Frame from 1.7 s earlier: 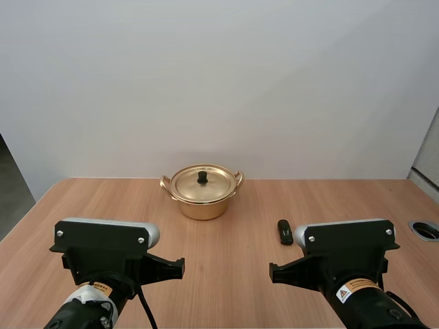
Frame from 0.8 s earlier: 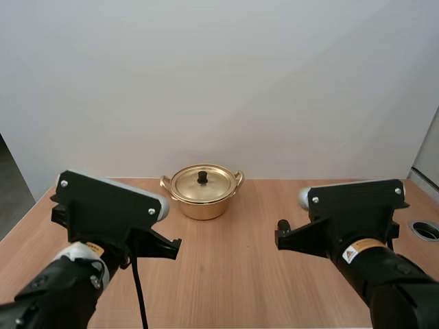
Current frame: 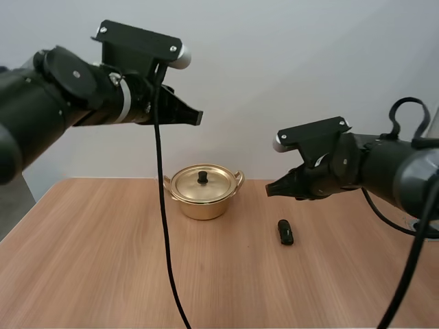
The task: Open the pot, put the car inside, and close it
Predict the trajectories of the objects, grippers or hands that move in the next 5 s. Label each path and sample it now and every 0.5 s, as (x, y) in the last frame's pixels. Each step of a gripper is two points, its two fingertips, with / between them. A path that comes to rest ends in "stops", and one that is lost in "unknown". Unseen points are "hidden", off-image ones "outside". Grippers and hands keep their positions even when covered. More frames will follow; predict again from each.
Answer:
gold lid with black knob: (202, 183) (202, 183) (204, 182) (209, 178) (209, 178) (208, 178) (209, 178) (214, 165) (213, 136) (210, 104) (211, 61)
black toy car: (285, 232) (285, 232) (285, 232) (285, 232) (285, 232) (285, 232) (285, 232) (285, 232) (286, 227) (287, 222) (271, 181)
robot's left gripper: (170, 103)/(177, 105) (189, 116)/(209, 126) (204, 176)/(220, 184) (206, 167)/(222, 175) (205, 164)/(220, 171) (209, 166)/(217, 171) (210, 166)/(218, 170) (214, 155)/(222, 159) (213, 118)/(221, 122) (210, 85)/(219, 90) (208, 56)/(219, 61)
robot's right gripper: (293, 187)/(307, 183) (278, 193)/(304, 187) (271, 205)/(296, 199) (271, 205)/(296, 199) (271, 205)/(296, 200) (271, 206)/(296, 200) (268, 212)/(293, 207) (276, 222)/(300, 218) (275, 233)/(299, 229) (280, 235)/(293, 233) (273, 173)/(287, 171)

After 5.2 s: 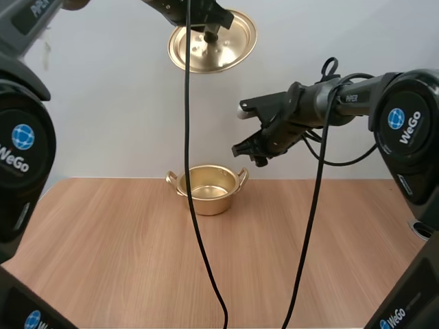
gold lid with black knob: (212, 41) (194, 0) (195, 2) (197, 22) (203, 72) (207, 119) (207, 152) (207, 168) (206, 176) (209, 180) (208, 180)
black toy car: (259, 155) (215, 171) (209, 184) (207, 192) (209, 192) (209, 192) (209, 192) (209, 192) (209, 192) hidden hidden
robot's left gripper: (209, 22)/(221, 27) outside outside outside (201, 57)/(212, 60) (208, 105)/(217, 107) (206, 144)/(214, 147) (207, 159)/(215, 161) (206, 163)/(214, 166) (204, 154)/(217, 158) (177, 85)/(177, 85)
robot's right gripper: (252, 159)/(265, 155) (208, 175)/(219, 170) (203, 192)/(219, 185) (237, 158)/(238, 158) (298, 132)/(298, 132) (299, 124)/(299, 124) (298, 123)/(298, 123) (295, 122)/(295, 122) (295, 121)/(295, 121) (292, 120)/(292, 120) (285, 97)/(285, 97)

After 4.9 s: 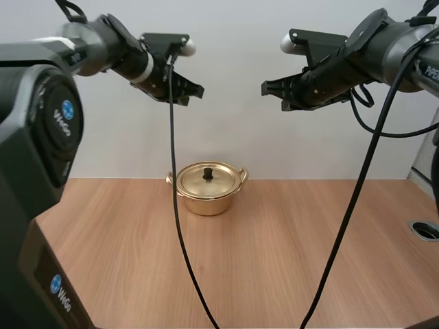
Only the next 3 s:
robot's left gripper: (188, 102)/(188, 102) (174, 62)/(174, 62) (160, 78)/(160, 78) (110, 105)/(110, 105) (117, 171)/(118, 171) (142, 219)/(142, 219) (149, 232)/(149, 232)
robot's right gripper: (286, 104)/(286, 104) (294, 77)/(294, 77) (311, 119)/(311, 119) (312, 175)/(312, 175) (317, 202)/(317, 202) (313, 244)/(313, 244) (313, 243)/(313, 243)

